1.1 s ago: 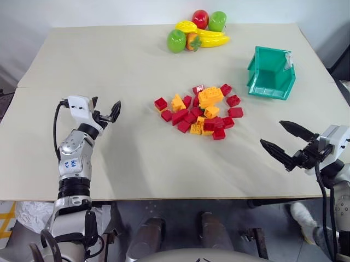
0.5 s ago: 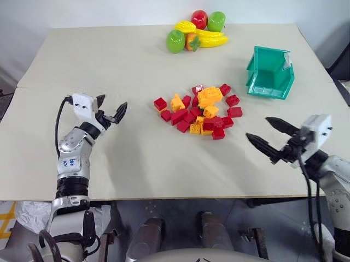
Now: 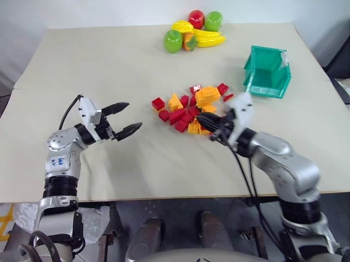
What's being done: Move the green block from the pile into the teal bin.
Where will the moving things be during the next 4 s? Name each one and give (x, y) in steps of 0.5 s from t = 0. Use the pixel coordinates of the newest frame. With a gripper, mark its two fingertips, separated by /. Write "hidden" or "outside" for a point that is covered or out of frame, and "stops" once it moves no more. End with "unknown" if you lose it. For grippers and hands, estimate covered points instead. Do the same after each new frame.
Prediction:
green block: hidden hidden (195, 104) (199, 104) (198, 104) (195, 103) (203, 90) (247, 64) (255, 66)
long yellow block: (207, 94) (212, 90) (222, 87) (226, 87) (225, 86) (223, 86) hidden (222, 85) (220, 85)
small yellow block: (209, 111) hidden hidden (249, 113) (248, 112) hidden (244, 111) stops
square yellow block: (205, 102) (207, 100) (214, 100) (219, 101) (219, 100) hidden (215, 100) stops
left gripper: (129, 104)/(142, 123) (133, 114)/(141, 138) (133, 119)/(139, 145) (134, 118)/(140, 145) (135, 117)/(141, 144) (138, 117)/(144, 145) (139, 113)/(147, 140) (167, 85)/(179, 109) (166, 82)/(182, 101)
right gripper: (200, 114)/(196, 117) (202, 102)/(197, 108) (223, 95)/(216, 106) (256, 96)/(242, 114) (242, 96)/(227, 113) (199, 98)/(187, 109) (208, 85)/(196, 94) (250, 59)/(241, 63) (262, 57)/(246, 69)

